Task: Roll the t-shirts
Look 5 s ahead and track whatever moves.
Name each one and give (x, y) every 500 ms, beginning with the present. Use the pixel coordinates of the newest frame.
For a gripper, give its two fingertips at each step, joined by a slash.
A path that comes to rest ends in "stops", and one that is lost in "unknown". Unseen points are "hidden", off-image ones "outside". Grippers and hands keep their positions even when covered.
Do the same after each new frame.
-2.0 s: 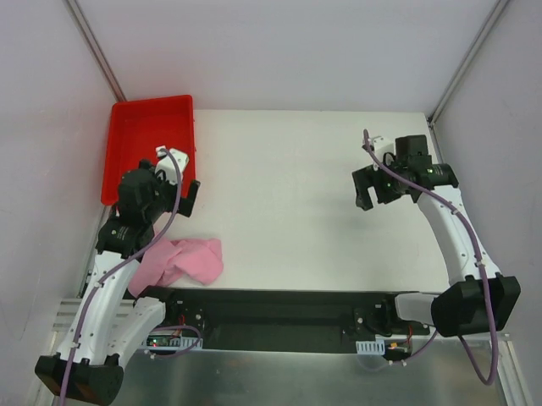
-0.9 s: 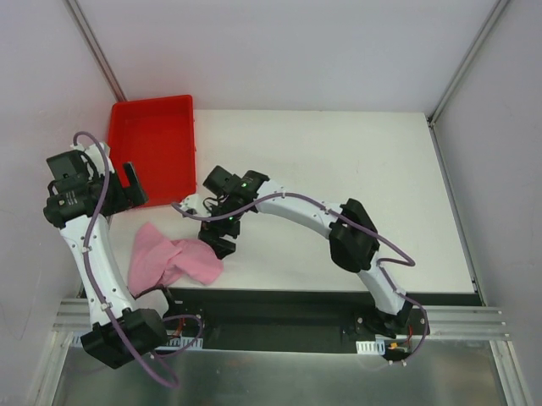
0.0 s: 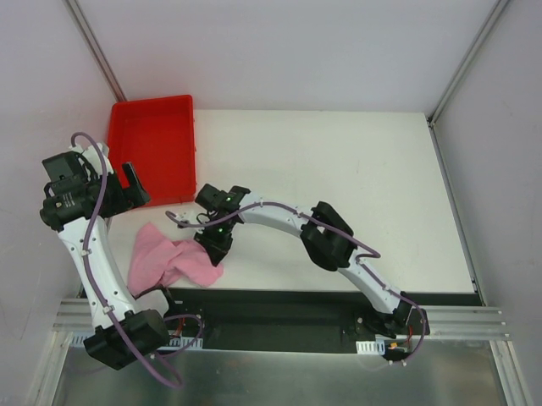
pink t-shirt: (169, 261) (261, 214) (289, 204) (300, 202) (306, 207) (307, 208) (299, 165) (327, 189) (332, 192) (331, 192) (292, 160)
robot's left gripper: (119, 206)/(149, 196) (143, 203)/(168, 201) (194, 203)/(213, 206) (213, 181)/(231, 184) (203, 182)/(222, 189) (197, 190)/(216, 197) (199, 183)/(219, 189) (225, 189)/(240, 197) (261, 190)/(273, 197) (273, 190)/(273, 191) (221, 172)/(222, 173)
robot's right gripper: (215, 264)/(215, 264) (276, 186)/(276, 185) (305, 170)/(306, 170) (342, 187)/(357, 177) (317, 224)/(321, 211) (316, 207)/(317, 207) (322, 107)/(322, 106) (378, 182)/(379, 182) (376, 176)/(377, 176) (376, 185)/(376, 185) (389, 176)/(389, 176)

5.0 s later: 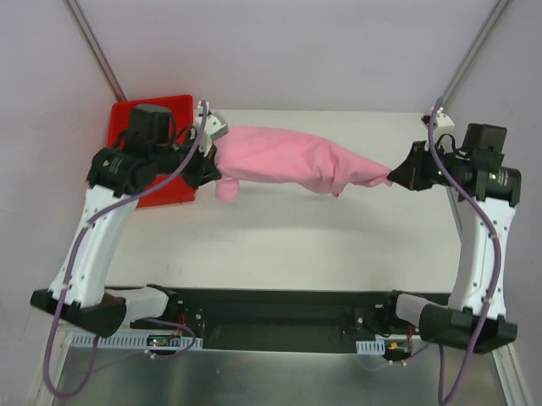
pink t-shirt: (291, 159) (312, 189) (292, 168) (288, 163) (288, 163) (303, 165) (325, 208) stops
robot's left gripper: (221, 172)/(222, 174) (226, 158)/(229, 161) (212, 183)/(223, 190) (204, 187)/(215, 195) (196, 185)/(207, 192) (198, 177)/(209, 185) (228, 194)/(237, 203) (230, 204)/(238, 212) (250, 196)/(259, 201) (266, 197)/(267, 197) (252, 192)/(253, 192)
robot's right gripper: (389, 176)/(389, 176) (381, 164)/(389, 166) (340, 214)/(348, 208) (316, 197)/(323, 189) (317, 196)/(317, 196) (341, 96)/(342, 96) (368, 167)/(379, 170) (349, 175)/(359, 169) (340, 218)/(346, 208) (345, 227)/(346, 225) (341, 223)/(348, 213)

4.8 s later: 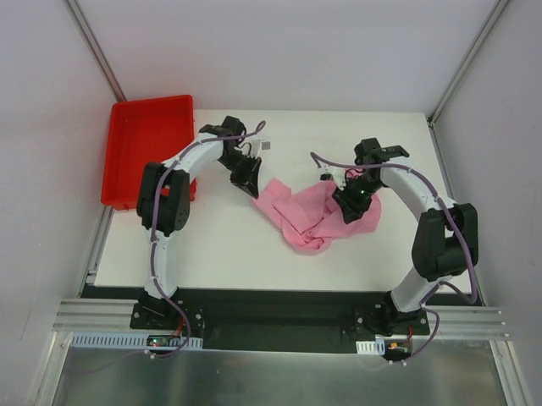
pink t-shirt: (324, 210) (317, 209) (313, 209) (315, 213) (315, 215) (313, 215) (310, 213) (304, 199) (294, 168) (301, 190) (303, 206)
robot's left gripper: (258, 196)/(258, 196) (246, 198)/(247, 198) (244, 199)/(245, 199) (241, 197)/(242, 197) (238, 195)/(239, 195) (229, 200)/(230, 200) (228, 200)/(230, 200) (219, 173)/(220, 173) (209, 112)/(210, 113) (210, 128)/(211, 128) (229, 153)/(230, 153)
robot's right gripper: (345, 223)/(348, 216) (335, 218)/(342, 209) (339, 212)/(340, 212) (346, 246)/(347, 236) (339, 204)/(342, 196) (320, 221)/(321, 211) (315, 212)/(316, 209) (348, 145)/(348, 144) (371, 119)/(371, 119) (376, 156)/(376, 156) (357, 175)/(370, 174)

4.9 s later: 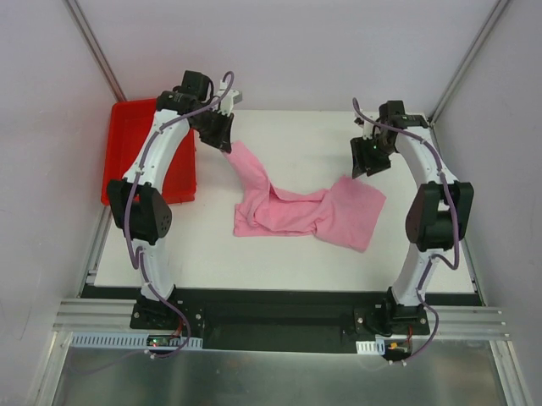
pink t-shirt: (303, 206) (305, 208) (305, 208) (305, 208) (313, 197) (316, 192) (311, 199) (306, 206) stops
robot's left gripper: (230, 149)/(231, 150) (224, 165)/(225, 166) (221, 168)/(222, 168) (219, 168)/(220, 168) (219, 164)/(221, 164) (214, 187)/(216, 189) (205, 213)/(217, 218) (215, 213)/(224, 218) (219, 218)/(225, 222) (222, 220)/(225, 222) (221, 219)/(221, 219)
robot's right gripper: (354, 176)/(367, 174) (389, 182)/(399, 184) (381, 192)/(391, 194) (384, 196)/(384, 196) (399, 161)/(399, 161) (413, 154)/(414, 154) (401, 181)/(402, 181) (400, 186)/(400, 186) (400, 187)/(400, 187) (400, 188)/(400, 188) (403, 181)/(403, 181)

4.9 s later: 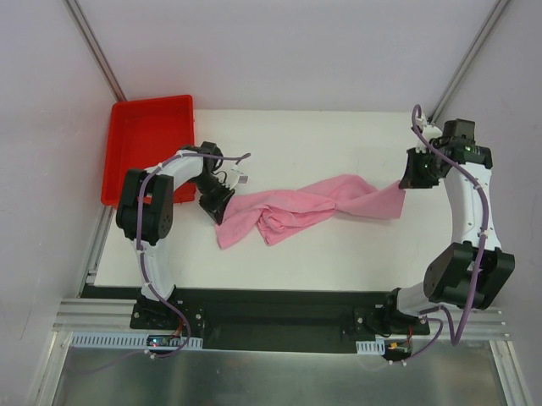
pink t-shirt: (305, 206) (304, 214) (302, 221) (302, 229) (302, 236) (302, 237) (302, 237) (302, 230) (308, 180) (338, 129) (328, 149)
robot's left gripper: (221, 222)/(222, 223) (199, 140)/(200, 141) (181, 164)/(182, 165) (185, 231)/(195, 245) (230, 174)/(240, 181) (255, 178)/(265, 184) (266, 186)/(274, 190) (268, 193)/(268, 193) (243, 133)/(243, 133) (196, 91)/(197, 92) (145, 73)/(147, 74)
robot's right gripper: (400, 186)/(401, 186) (436, 118)/(437, 118) (447, 100)/(447, 100) (421, 201)/(421, 201) (415, 181)/(415, 181) (410, 190)/(411, 190) (410, 190)/(411, 190) (411, 189)/(412, 189) (454, 111)/(454, 111) (508, 69)/(509, 69) outside

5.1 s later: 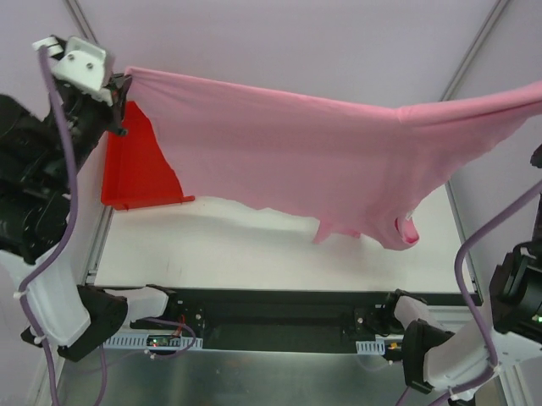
pink t-shirt: (326, 156) (315, 160) (317, 129) (329, 139) (318, 190) (302, 229) (306, 230) (315, 195) (318, 184) (318, 192) (319, 201)
robot's left gripper: (127, 72)/(129, 73) (148, 58)/(150, 59) (179, 51)/(180, 52) (118, 58)/(120, 59) (119, 61)/(122, 62) (225, 134)/(225, 134) (232, 137)/(233, 138) (229, 117)/(230, 118) (227, 123)/(228, 123) (225, 126)/(225, 127) (222, 146)/(223, 147)
robot's right gripper: outside outside (526, 79)/(527, 79) outside outside (421, 164)/(421, 164) (413, 156)/(413, 155) (415, 117)/(415, 117) (410, 136)/(410, 136) (418, 141)/(418, 141) (409, 175)/(410, 174)

